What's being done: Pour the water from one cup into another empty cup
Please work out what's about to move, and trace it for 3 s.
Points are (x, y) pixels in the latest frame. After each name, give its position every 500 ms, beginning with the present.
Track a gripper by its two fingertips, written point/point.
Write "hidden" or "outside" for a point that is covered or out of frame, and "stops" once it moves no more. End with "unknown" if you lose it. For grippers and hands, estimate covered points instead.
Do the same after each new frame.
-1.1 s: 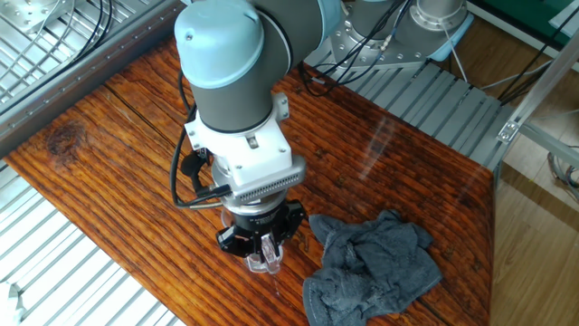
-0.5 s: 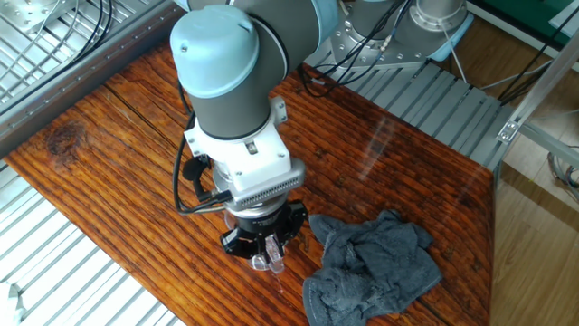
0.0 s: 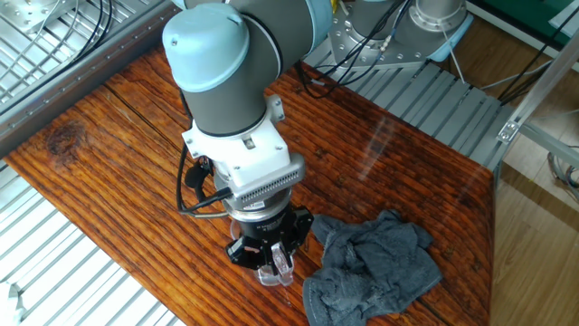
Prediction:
clear plastic cup with handle: (263, 244) (264, 246) (267, 249) (271, 254) stops
gripper: (289, 259)/(278, 264) (290, 262)/(277, 269) (301, 257)/(279, 271) (310, 257)/(286, 273) (312, 264)/(286, 281) (320, 269)/(296, 285) (272, 219)/(272, 219)

